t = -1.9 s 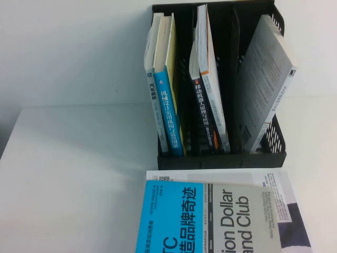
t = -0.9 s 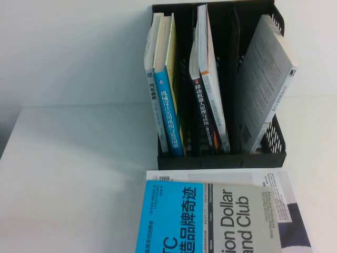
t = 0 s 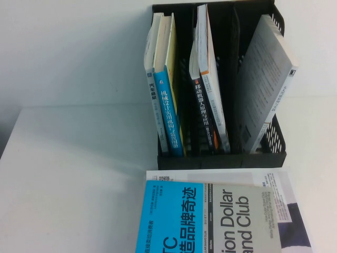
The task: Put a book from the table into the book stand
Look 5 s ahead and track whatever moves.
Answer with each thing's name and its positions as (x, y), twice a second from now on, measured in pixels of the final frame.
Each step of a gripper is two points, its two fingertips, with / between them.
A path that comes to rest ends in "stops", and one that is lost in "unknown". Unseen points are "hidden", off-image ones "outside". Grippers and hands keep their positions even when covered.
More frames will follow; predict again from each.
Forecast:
blue and grey book: (209, 228) (209, 228) (209, 228) (209, 228) (209, 228) (205, 228) (185, 227) (174, 226) (158, 209) (167, 169) (199, 121)
robot's left gripper: outside outside outside (93, 177)/(93, 177) (88, 186)/(88, 186) (92, 208)/(110, 189) (115, 226)/(128, 207) (139, 227)/(142, 222) (126, 207)/(131, 202) (115, 116)/(126, 111) (192, 16)/(205, 11)
robot's right gripper: outside outside outside outside (316, 206)/(316, 206) (292, 232)/(292, 232) (253, 242)/(253, 242) (248, 239)/(248, 239) (269, 198)/(269, 198) (300, 178)/(301, 178) outside

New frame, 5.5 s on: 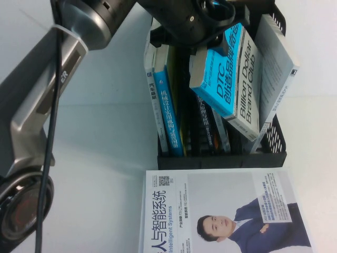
blue and grey book: (230, 72) (230, 69) (231, 70) (245, 77) (259, 83) (262, 85) stops
robot's left gripper: (210, 53)/(220, 50) (207, 43)/(217, 39) (208, 43)/(218, 39) (232, 48)/(242, 46) (224, 47)/(252, 43) (218, 14)/(218, 14) (209, 122)/(209, 122) (155, 198)/(155, 198) (93, 182)/(93, 182) outside outside

